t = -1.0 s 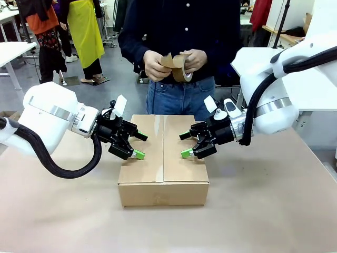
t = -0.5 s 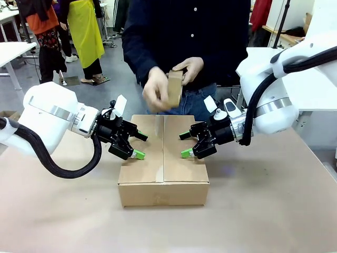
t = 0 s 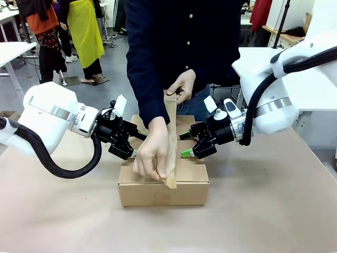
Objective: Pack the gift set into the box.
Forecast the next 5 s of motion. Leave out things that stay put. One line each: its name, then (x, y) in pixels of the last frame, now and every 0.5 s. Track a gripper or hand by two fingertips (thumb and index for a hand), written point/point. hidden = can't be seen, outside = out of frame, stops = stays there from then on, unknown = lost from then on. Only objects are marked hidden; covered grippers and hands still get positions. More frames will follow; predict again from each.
brown packing tape roll: (170, 101) (166, 104) (165, 105) (164, 104) (163, 102) (164, 100) (164, 100) (165, 105) (165, 110) (167, 111) (170, 112)
hand on the left: (163, 176)/(160, 180) (163, 189)/(158, 190) (176, 180)/(165, 193) (188, 173)/(171, 195) (191, 171)/(173, 196) (191, 170)/(174, 196) (190, 169)/(175, 199) (188, 157)/(175, 190) (185, 138)/(173, 169) (182, 121)/(171, 146) (179, 103)/(168, 124)
hand on the right: (168, 93)/(177, 98) (164, 101)/(172, 104) (163, 102)/(171, 106) (162, 101)/(171, 106) (161, 96)/(170, 103) (162, 101)/(170, 103) (164, 107)/(171, 106) (165, 110)/(171, 111) (166, 111)/(171, 114) (168, 110)/(172, 114) (170, 108)/(174, 113)

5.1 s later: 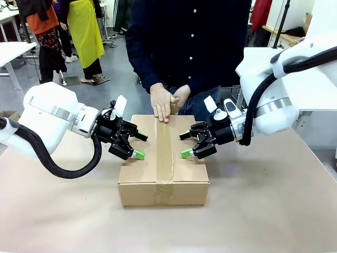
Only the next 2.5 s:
brown packing tape roll: (170, 112) (203, 104) (212, 116) (216, 118) (215, 120) (210, 123)
hand on the left: (179, 100)/(167, 119) (174, 114)/(170, 122) (166, 109)/(162, 113) (144, 115)/(141, 122) stops
hand on the right: (171, 108)/(174, 113) (196, 99)/(203, 104) (204, 118)/(211, 121) (207, 117)/(214, 121) (206, 119)/(214, 121) (201, 120)/(209, 124)
robot's left gripper: (144, 157)/(147, 139) (144, 157)/(147, 139) (144, 157)/(147, 139) (144, 155)/(148, 137) (80, 90)/(86, 64) (47, 132)/(49, 109)
robot's right gripper: (180, 139)/(182, 154) (180, 139)/(182, 154) (180, 139)/(182, 154) (180, 138)/(182, 153) (244, 91)/(249, 112) (286, 100)/(292, 120)

